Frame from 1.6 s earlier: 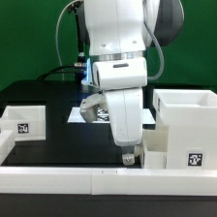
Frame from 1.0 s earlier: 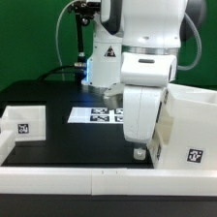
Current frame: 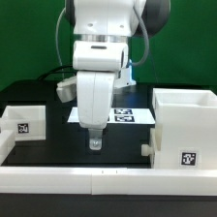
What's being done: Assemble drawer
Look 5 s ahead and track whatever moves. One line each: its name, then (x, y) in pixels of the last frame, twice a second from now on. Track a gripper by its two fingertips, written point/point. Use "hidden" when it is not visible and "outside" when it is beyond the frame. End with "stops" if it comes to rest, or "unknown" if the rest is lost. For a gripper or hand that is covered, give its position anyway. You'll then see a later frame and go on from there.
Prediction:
gripper: (96, 146)/(99, 134) (96, 142)/(98, 131) (81, 118)/(80, 109) (58, 112)/(56, 101) (28, 105)/(28, 93) (24, 107)/(26, 95) (20, 111)/(23, 101) (21, 115)/(24, 105) (13, 111)/(16, 101) (16, 122)/(19, 111) (17, 122)/(19, 115)

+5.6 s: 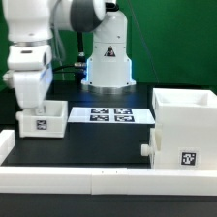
white drawer housing: (186, 130) (186, 130) (186, 130) (187, 130) (188, 130) (190, 130) (192, 129) stops
white drawer with knob: (176, 151) (176, 151) (176, 151) (177, 151) (178, 152) (180, 151) stops
white drawer with knob: (43, 119) (62, 111) (85, 112) (104, 114) (121, 119) (131, 122) (136, 124) (139, 124) (144, 124) (153, 125) (162, 125)
gripper: (40, 113)/(40, 112) (58, 106)/(58, 106) (81, 106)/(81, 106) (91, 107)/(91, 107) (104, 112)/(104, 111) (118, 115)/(117, 114) (122, 117)/(121, 116) (120, 118)/(120, 117) (125, 119)/(125, 118) (134, 118)/(133, 118) (146, 119)/(145, 118)

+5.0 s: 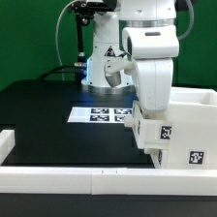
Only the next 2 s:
white drawer with knob: (162, 125) (161, 127) (160, 129) (160, 129) (177, 128)
gripper: (146, 119)/(145, 118) (145, 118)/(143, 113) (135, 105)/(130, 92) (119, 122)/(114, 107) (150, 124)/(145, 108)

